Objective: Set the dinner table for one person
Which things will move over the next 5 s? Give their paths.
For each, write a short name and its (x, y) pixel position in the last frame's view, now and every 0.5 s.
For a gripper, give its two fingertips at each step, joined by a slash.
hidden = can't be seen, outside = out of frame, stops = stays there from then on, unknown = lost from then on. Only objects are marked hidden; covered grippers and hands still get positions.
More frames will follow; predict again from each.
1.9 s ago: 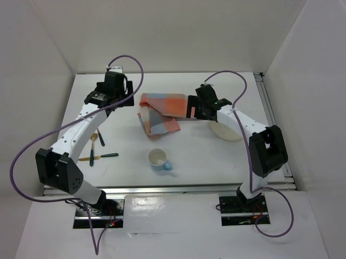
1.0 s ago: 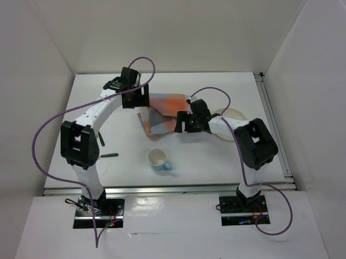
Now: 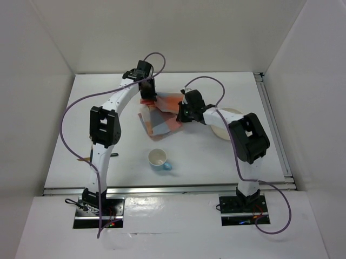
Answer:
orange and blue checked cloth: (162, 114) (153, 91) (168, 99) (175, 77) (162, 108) (165, 113) (165, 113) (165, 113) (163, 109) (158, 102) (159, 94)
robot's left gripper: (155, 100)/(155, 100) (129, 60)/(129, 60) (136, 77)/(136, 77) (144, 61)/(144, 61) (123, 108)/(131, 97) (132, 118)/(136, 117) (133, 125)/(142, 126) (135, 126)/(135, 126) (129, 114)/(129, 114) (108, 87)/(108, 87) (108, 68)/(108, 68)
robot's right gripper: (177, 120)/(177, 120) (195, 82)/(195, 82) (201, 74)/(201, 74) (207, 51)/(207, 51) (180, 113)/(194, 108) (193, 121)/(203, 121) (194, 142)/(204, 150) (194, 138)/(200, 145) (197, 129)/(197, 129) (203, 97)/(203, 97) (207, 63)/(207, 63)

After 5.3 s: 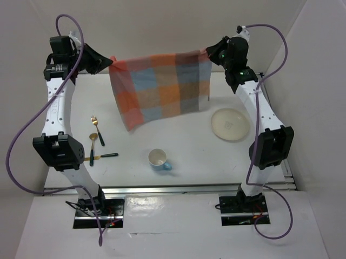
orange and blue checked cloth: (161, 88) (161, 100) (161, 106) (161, 107) (163, 112) (164, 120) stops
cream plate: (230, 125) (230, 125) (230, 125) (230, 125) (230, 125) (230, 125) (230, 125) (230, 125) (228, 125) (215, 110) (182, 105)
robot's left gripper: (112, 61)/(112, 61) (109, 100)/(115, 91) (117, 98)/(117, 98) (129, 119)/(129, 119) (130, 131)/(130, 131) (130, 140)/(130, 140) (128, 138)/(129, 137) (126, 118)/(132, 116) (125, 121)/(131, 119) (122, 119)/(126, 118) (108, 112)/(116, 108)
robot's right gripper: (208, 49)/(208, 49) (204, 86)/(206, 87) (202, 108)/(202, 108) (191, 118)/(191, 118) (197, 132)/(197, 132) (201, 138)/(201, 138) (201, 132)/(207, 134) (237, 124)/(249, 135) (235, 138)/(241, 146) (240, 128)/(240, 128) (189, 109)/(189, 109)

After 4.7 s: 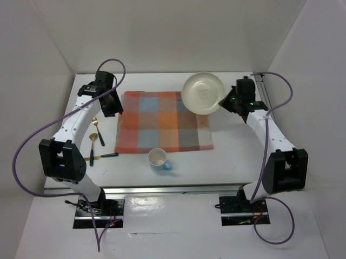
cream plate: (203, 93) (164, 115) (164, 120) stops
light blue mug: (159, 160) (159, 160) (159, 160) (159, 160) (159, 160) (185, 103) (192, 98) stops
gold fork with dark handle: (98, 131) (98, 131) (98, 131) (98, 131) (98, 131) (98, 131) (98, 131) (98, 131) (98, 130) (100, 124) (122, 120)
robot's left gripper: (115, 115)/(121, 113) (106, 111)/(114, 107) (107, 114)/(116, 110) (108, 115)/(117, 111) (108, 115)/(116, 112) (106, 121)/(118, 117) (107, 128)/(119, 124) (103, 137)/(115, 132) (98, 141)/(109, 136) (104, 132)/(104, 132) (124, 126)/(124, 126)
robot's right gripper: (221, 104)/(221, 104) (182, 119)/(183, 120) (172, 116)/(188, 119) (156, 147)/(169, 140) (164, 152)/(164, 152) (191, 100)/(192, 100) (200, 95)/(201, 96) (188, 97)/(204, 99) (188, 84)/(205, 87) (202, 83)/(220, 86) (205, 97)/(223, 100)

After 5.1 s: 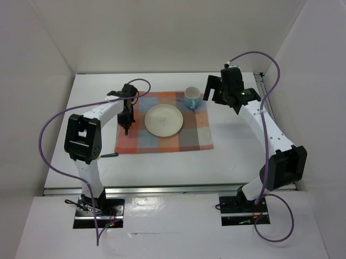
gold fork with dark handle: (126, 119) (135, 122) stops
gold knife with dark handle: (98, 157) (98, 157) (98, 157) (98, 157) (98, 157) (106, 156) (125, 154) (175, 140) (196, 127) (195, 131) (195, 132)
robot's left gripper: (127, 128)/(127, 128) (127, 125)/(138, 125) (75, 97)/(93, 88) (67, 110)/(83, 99) (70, 114)/(86, 103) (70, 114)/(86, 102) (71, 116)/(86, 105) (76, 124)/(91, 114) (84, 154)/(98, 145) (83, 156)/(96, 149) (92, 159)/(94, 158)
robot's right gripper: (205, 96)/(223, 100) (200, 98)/(219, 100) (135, 142)/(146, 130) (99, 156)/(106, 142) (104, 159)/(107, 151) (109, 157)/(110, 157) (125, 160)/(127, 158) (178, 146)/(180, 146) (200, 131)/(202, 131) (190, 129)/(205, 131) (195, 113)/(211, 117)

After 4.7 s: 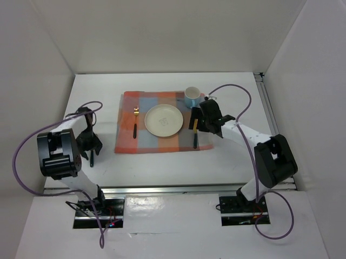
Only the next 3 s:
gold spoon with dark handle: (93, 151) (90, 145) (117, 121) (178, 130) (188, 130) (192, 130) (193, 131)
robot's left gripper: (87, 159)/(97, 154) (94, 157)/(94, 157) (119, 123)/(119, 123) (180, 139)/(180, 139) (189, 138)/(189, 138) (185, 138)/(193, 137) (185, 139)/(198, 139)
robot's right gripper: (190, 126)/(206, 128) (199, 108)/(216, 112) (204, 108)/(221, 112) (212, 110)/(230, 115) (216, 112)/(234, 117) stops

